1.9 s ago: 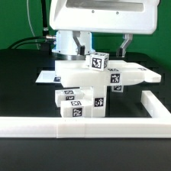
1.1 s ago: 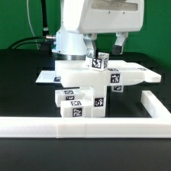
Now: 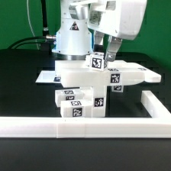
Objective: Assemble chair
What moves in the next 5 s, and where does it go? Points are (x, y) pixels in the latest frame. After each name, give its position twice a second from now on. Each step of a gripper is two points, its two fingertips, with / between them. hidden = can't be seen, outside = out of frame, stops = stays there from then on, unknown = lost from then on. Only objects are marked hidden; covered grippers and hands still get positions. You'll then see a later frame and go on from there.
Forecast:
white tagged cube nut: (98, 62) (98, 62) (98, 62) (97, 62) (95, 62) (92, 62) (86, 62) (82, 62) (76, 61) (69, 61) (66, 62)
white chair assembly: (100, 83) (100, 83) (100, 83) (99, 83) (98, 84) (96, 84) (93, 84) (92, 84) (89, 84) (85, 85) (83, 85)
gripper: (109, 60)/(97, 54) (110, 61)/(91, 54) (107, 61)/(87, 54) (101, 59)/(91, 56) (93, 59)/(90, 56) (84, 58)/(88, 56) (79, 57)/(89, 57) (70, 58)/(83, 57) (71, 57)/(85, 57) (64, 57)/(77, 58) (65, 57)/(75, 59)

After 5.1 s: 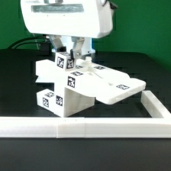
white tagged cube nut: (65, 62) (63, 62) (63, 62) (63, 62) (63, 62) (63, 62) (62, 62) (62, 62) (62, 62) (66, 63) (71, 63)
white chair assembly: (83, 85) (81, 85) (81, 85) (81, 85) (81, 85) (81, 85) (80, 85) (81, 85) (85, 86) (86, 89) (86, 92)
gripper: (62, 57)/(72, 59) (65, 58)/(71, 59) (60, 54)/(80, 55) (52, 56)/(83, 55) (47, 57)/(80, 55) (46, 61)/(77, 58) (54, 59)/(68, 58) (54, 59)/(68, 58) (56, 59)/(69, 59) (57, 59)/(69, 59) (68, 59)/(74, 60)

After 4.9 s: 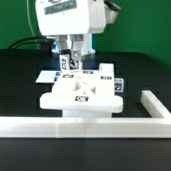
white tagged cube nut: (70, 63) (75, 64) (78, 64) (80, 65) (83, 65) stops
gripper: (66, 59)/(73, 60) (75, 61)/(76, 62) (80, 61)/(76, 62) (88, 62)/(79, 63) (94, 58)/(79, 60) (84, 61)/(86, 61) (85, 62)/(101, 61) (79, 62)/(105, 61) (71, 62)/(106, 60) (64, 62)/(97, 59) (69, 63)/(96, 60)

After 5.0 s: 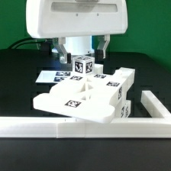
white tagged cube nut: (83, 65) (87, 66) (91, 66) (100, 66) (109, 67) (108, 67) (116, 69) stops
white chair assembly: (88, 95) (92, 95) (97, 95) (109, 96) (120, 96) (119, 97) (139, 96) stops
gripper: (69, 63)/(96, 60) (77, 61)/(88, 60) (77, 61)/(90, 60) (93, 61)/(108, 61) (103, 60)/(117, 61) (99, 60)/(110, 60) (113, 62)/(120, 62) (114, 48)/(133, 44) (122, 42)/(143, 38) (127, 48)/(151, 45) (128, 52)/(152, 49)

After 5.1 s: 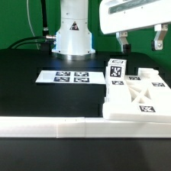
gripper: (129, 53)/(154, 50) (129, 52)/(154, 50) (129, 50)/(156, 49) (127, 51)/(156, 50) (125, 53)/(153, 52) (103, 63)/(129, 63) (102, 65)/(128, 65) (104, 76)/(129, 76) (105, 79)/(129, 80) (108, 84)/(131, 85) (114, 85)/(124, 85)

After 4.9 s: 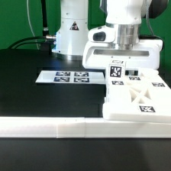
white tagged cube nut: hidden hidden (129, 62) (133, 55) (138, 50) (142, 52) (148, 56) (151, 58) (154, 62) (155, 65) (154, 68)
gripper: (114, 85)/(124, 85) (112, 80)/(123, 80) (125, 58)/(136, 57) (123, 54)/(135, 54) (129, 50)/(143, 49) (137, 52)/(150, 51) (139, 57)/(152, 56) (144, 61)/(157, 61) (146, 62)/(159, 62) (148, 65)/(161, 64) (145, 67)/(159, 67)

